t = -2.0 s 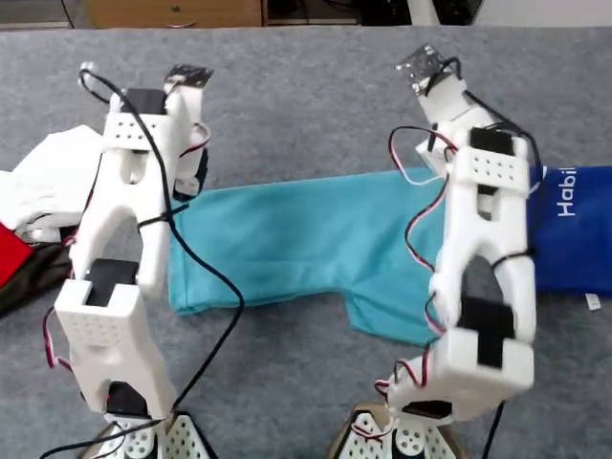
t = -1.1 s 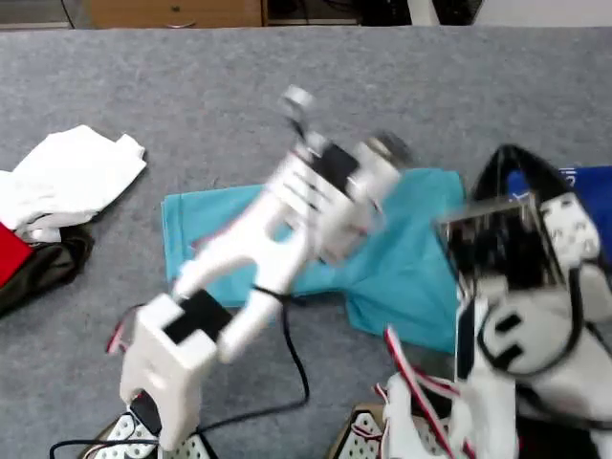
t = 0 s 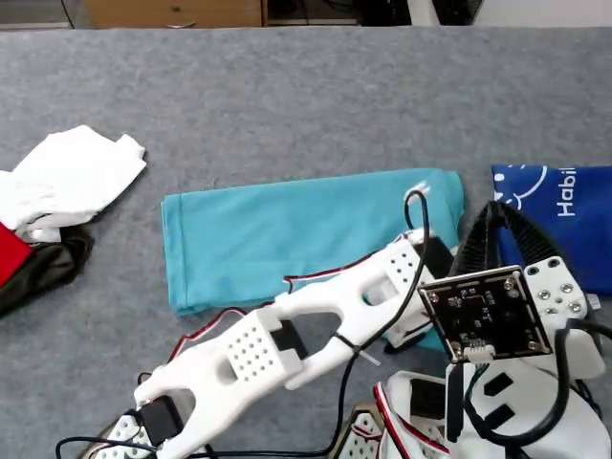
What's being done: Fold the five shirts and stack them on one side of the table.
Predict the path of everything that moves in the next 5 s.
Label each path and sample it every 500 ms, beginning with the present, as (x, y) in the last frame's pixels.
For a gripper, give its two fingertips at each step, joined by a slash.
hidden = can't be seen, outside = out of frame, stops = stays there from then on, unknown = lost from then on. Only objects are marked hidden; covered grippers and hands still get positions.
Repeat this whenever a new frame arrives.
left gripper: (389, 331)/(394, 351) (397, 335)/(401, 341) (397, 306)/(401, 311) (395, 275)/(400, 280) (410, 320)/(415, 326) (419, 332)/(425, 343) (428, 300)/(437, 315) (417, 319)/(425, 336) (411, 328)/(418, 345) stops
right gripper: (492, 203)/(500, 203) (490, 201)/(497, 201) (490, 201)/(497, 201) (492, 201)/(500, 201) (500, 199)/(509, 199) (503, 200)/(510, 200) (510, 191)/(518, 191) (510, 192)/(519, 192) (515, 188)/(522, 188) stops

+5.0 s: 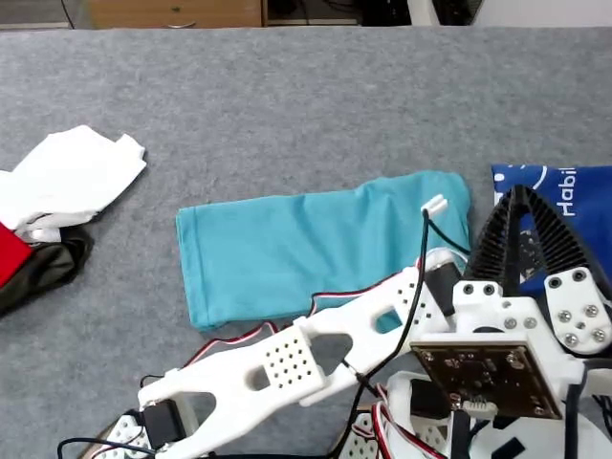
teal shirt: (333, 256) (333, 256) (333, 256) (333, 256) (332, 256) (330, 253) (325, 247) (327, 250) (332, 255) stops
left gripper: (409, 331)/(416, 346) (414, 335)/(421, 348) (417, 337)/(423, 350) (420, 340)/(425, 350) (419, 339)/(422, 345) (413, 318)/(417, 324) (412, 289)/(417, 296) (420, 302)/(428, 315) (417, 333)/(425, 350) (413, 331)/(420, 348) (413, 336)/(420, 351)

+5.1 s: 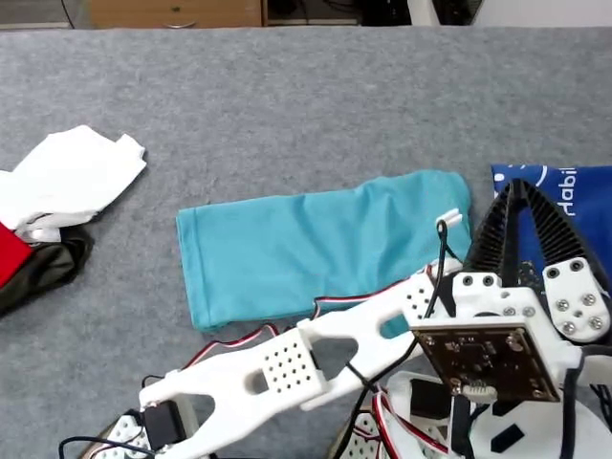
teal shirt: (332, 255) (332, 255) (330, 254) (328, 251) (325, 248) (322, 245) stops
left gripper: (414, 339)/(421, 354) (415, 339)/(419, 348) (412, 323)/(416, 329) (408, 297)/(412, 302) (404, 272)/(408, 276) (385, 246)/(390, 250) (366, 230)/(373, 235) (353, 221)/(364, 229) (365, 219)/(378, 228) (370, 237)/(381, 245) (373, 250)/(381, 256)

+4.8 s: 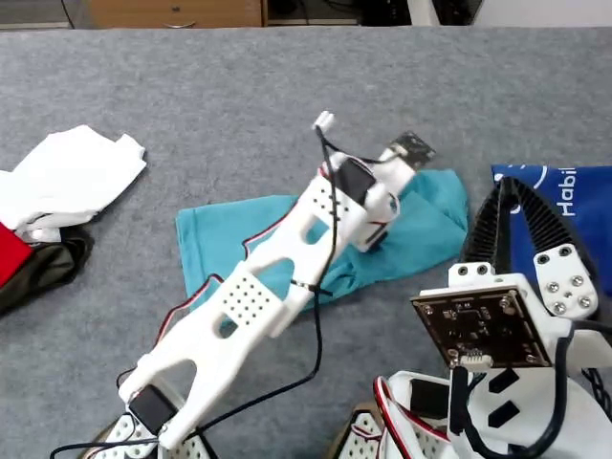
teal shirt: (320, 244) (321, 246) (320, 245) (320, 245) (320, 245) (320, 245) (320, 245) (320, 245) (321, 245) (303, 247) (269, 247)
left gripper: (362, 245)/(371, 251) (388, 257)/(397, 264) (365, 247)/(374, 253) (362, 229)/(372, 235) (312, 184)/(323, 188) (232, 177)/(245, 179) (189, 242)/(208, 244) (174, 274)/(203, 276) (188, 275)/(208, 278) (173, 273)/(181, 275) (129, 259)/(135, 260)
right gripper: (505, 177)/(513, 177) (505, 177)/(513, 177) (505, 177)/(513, 177) (505, 177)/(513, 177) (492, 180)/(499, 179) (474, 194)/(482, 192) (472, 218)/(480, 216) (465, 228)/(473, 226) stops

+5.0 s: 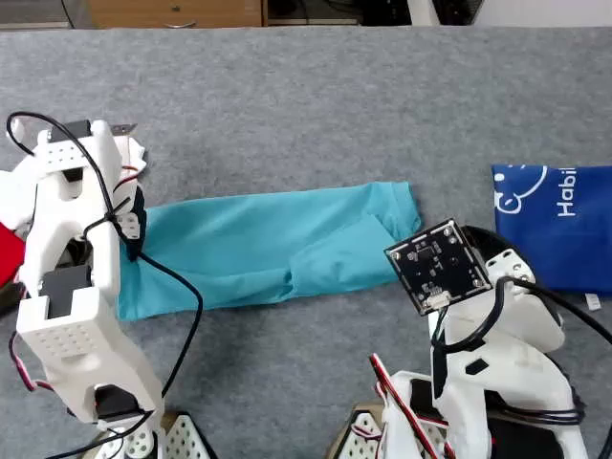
teal shirt: (269, 247) (284, 246) (313, 243) (331, 241) (341, 239) stops
left gripper: (129, 259)/(135, 260) (176, 250)/(182, 251) (239, 250)/(246, 252) (299, 241)/(305, 243) (345, 241)/(351, 243) (365, 238)/(376, 241) (386, 236)/(401, 240) (350, 196)/(372, 200) (238, 191)/(258, 194) (98, 231)/(113, 230) (73, 280)/(82, 278)
right gripper: (461, 229)/(469, 227) (461, 230)/(469, 228) (465, 242)/(473, 241) (478, 264)/(486, 263) (491, 268)/(498, 267) (491, 268)/(498, 267) (491, 268)/(498, 267) (487, 266)/(495, 265) (477, 254)/(488, 252) (435, 243)/(452, 237) (347, 256)/(369, 246)

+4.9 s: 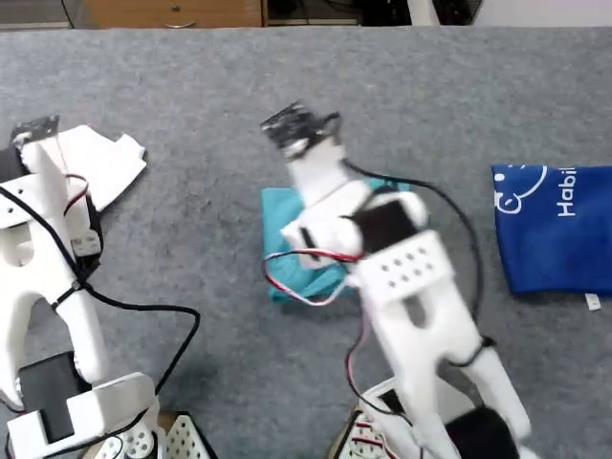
left gripper: (78, 278)/(88, 276) (51, 288)/(60, 284) (51, 288)/(60, 284) (42, 291)/(51, 287) (33, 294)/(42, 290) (24, 297)/(33, 294) (24, 297)/(33, 294) (26, 296)/(35, 293) (31, 294)/(41, 290) (36, 292)/(46, 288) (39, 291)/(49, 287)
right gripper: (348, 252)/(369, 242) (343, 273)/(367, 263) (359, 261)/(374, 254) (358, 251)/(370, 245) (357, 241)/(366, 237) (357, 230)/(362, 228) (377, 190)/(382, 188) (377, 182)/(382, 180) (381, 179)/(388, 178) (386, 177)/(393, 175) (388, 176)/(396, 174)

